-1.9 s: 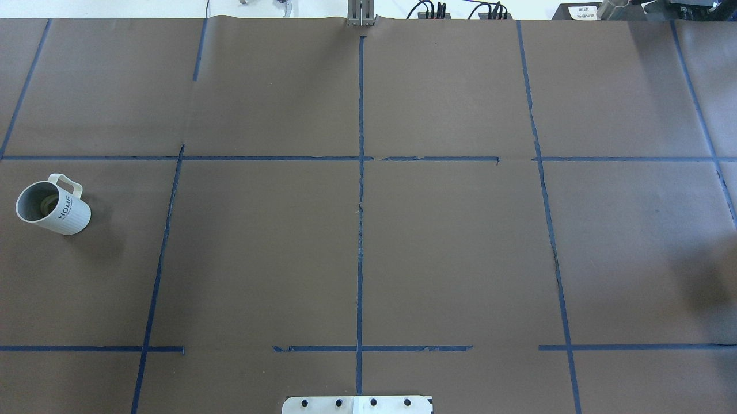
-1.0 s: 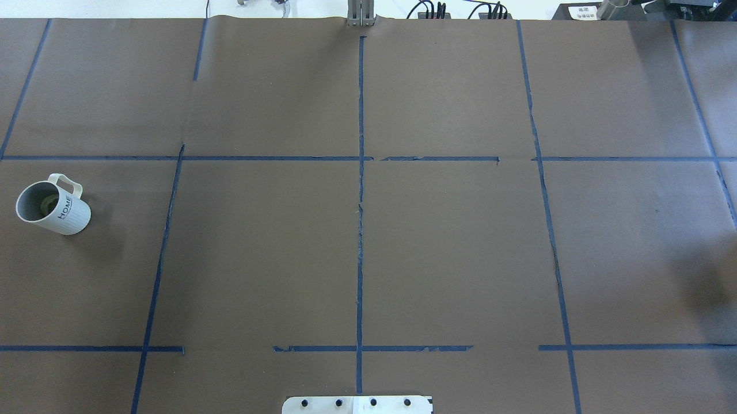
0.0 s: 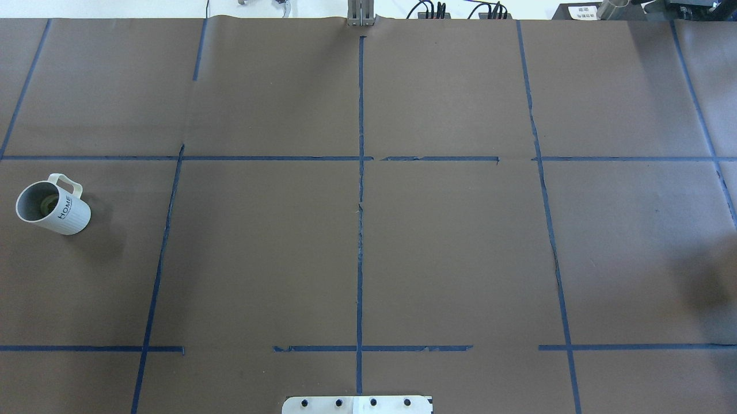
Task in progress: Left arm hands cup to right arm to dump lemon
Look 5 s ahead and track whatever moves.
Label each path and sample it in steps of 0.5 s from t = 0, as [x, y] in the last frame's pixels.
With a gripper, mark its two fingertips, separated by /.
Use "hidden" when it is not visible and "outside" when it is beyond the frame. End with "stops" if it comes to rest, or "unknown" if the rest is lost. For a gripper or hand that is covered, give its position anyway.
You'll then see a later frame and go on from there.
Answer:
white HOME mug: [54, 206] [54, 206] [61, 201] [81, 185] [100, 169] [135, 152] [207, 135] [250, 148] [294, 161] [320, 175] [342, 197]
robot's left gripper: outside outside outside/[34, 198] outside/[33, 205] [34, 192]/[36, 192] [99, 153]/[101, 153] [187, 138]/[189, 138] [240, 139]/[243, 138] [267, 160]/[269, 159] [303, 193]/[305, 192] [317, 207]/[319, 205]
robot's right gripper: outside outside outside outside [716, 214]/outside [599, 193]/[634, 179] [464, 196]/[503, 180] [377, 236]/[423, 216] [340, 239]/[390, 217] [335, 228]/[387, 207] [334, 229]/[385, 209]

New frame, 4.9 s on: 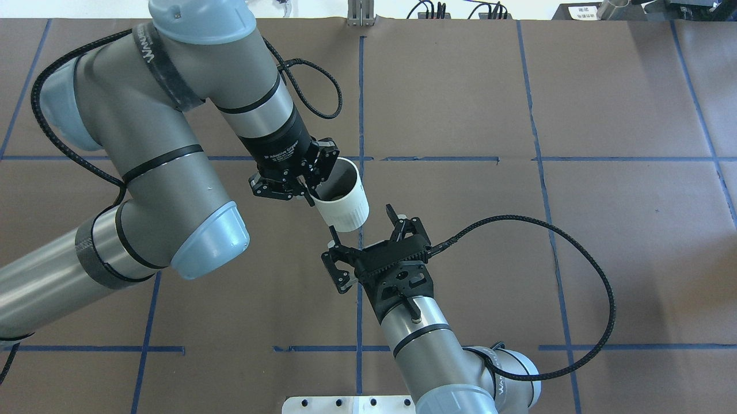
white HOME mug: [340, 194] [350, 207] [355, 213] [360, 218] [361, 224] [363, 228] [456, 221] [621, 209] [694, 213] hidden hidden
yellow lemon: hidden hidden [354, 219] [360, 226] [362, 231] [365, 236] [368, 238] hidden hidden hidden hidden
robot's left gripper: [315, 205]/[317, 204] [322, 214]/[324, 213] [326, 219]/[328, 218] [331, 227]/[334, 225] [332, 231]/[341, 227] [311, 237]/[358, 214] [293, 220]/[350, 190] [281, 211]/[337, 181] [276, 211]/[332, 181] stops
robot's right gripper: [334, 229]/[385, 209] [335, 230]/[385, 210] [336, 231]/[386, 211] [337, 232]/[386, 212] [340, 231]/[383, 212] [345, 239]/[387, 218] [435, 228]/[475, 213] [591, 209]/[618, 202] [687, 204]/[693, 203] outside outside

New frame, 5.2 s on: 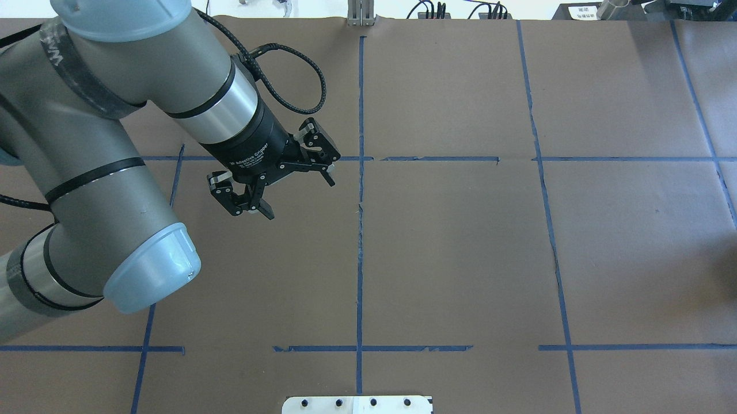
robot's left gripper: [272, 213]/[327, 183] [274, 213]/[330, 183] [276, 211]/[331, 182] [275, 204]/[330, 175] [274, 195]/[328, 165] [277, 191]/[332, 162] [278, 187]/[333, 158] [277, 187]/[332, 158] [276, 188]/[331, 158] [274, 190]/[328, 160] [270, 191]/[324, 162]
robot's right gripper: outside outside outside outside outside outside outside outside outside outside [629, 220]/[624, 230]

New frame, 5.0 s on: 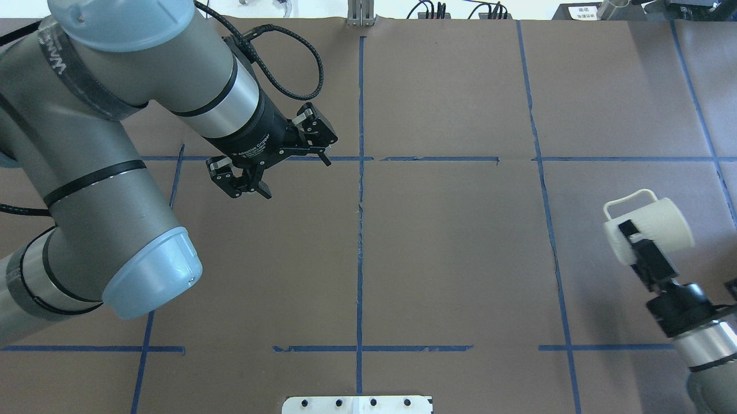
white HOME mug: [648, 229] [516, 180] [447, 162] [396, 152] [381, 157] [366, 163] [360, 157] [361, 151] [364, 149] [365, 146] [320, 140]
robot's left gripper: [270, 192]/[324, 162] [265, 193]/[319, 164] [270, 187]/[323, 159] [291, 173]/[344, 144] [322, 159]/[373, 132] [318, 162]/[364, 138] [318, 165]/[359, 142] [331, 160]/[348, 151] [338, 157]/[341, 155] [338, 154]/[340, 152] [281, 146]/[284, 145]
robot's right gripper: [624, 219]/[620, 230] [477, 182]/[506, 188] [401, 155]/[442, 158] [365, 158]/[408, 158] [345, 174]/[389, 173] [341, 169]/[386, 168] [339, 154]/[384, 153] [340, 149]/[385, 149] [337, 158]/[388, 157] [350, 183]/[398, 180] [360, 163]/[408, 158]

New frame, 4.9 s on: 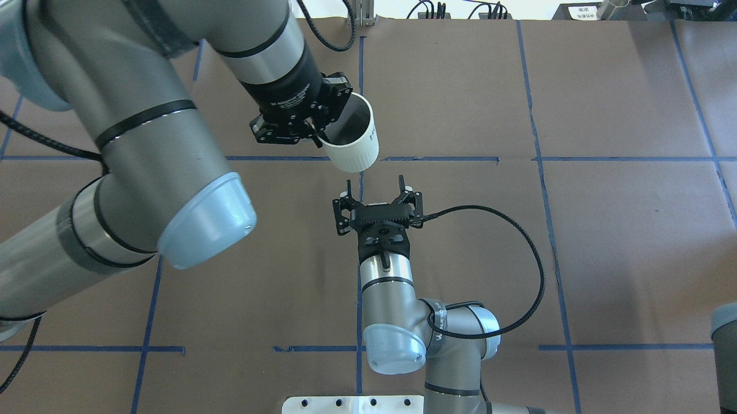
white HOME mug: [349, 133] [232, 161] [132, 175] [66, 193] [45, 208] stops
robot's left gripper: [306, 143]/[309, 142] [195, 166]/[198, 165] [93, 177]/[96, 177] [13, 194]/[16, 194] [7, 205]/[9, 204] [9, 207]/[13, 205] outside/[30, 197] outside outside outside outside
robot's right gripper: [352, 173]/[400, 168] [409, 142]/[454, 136] [525, 105]/[568, 100] [664, 97]/[710, 91] [710, 107]/outside [714, 108]/outside [731, 101]/outside outside outside outside outside

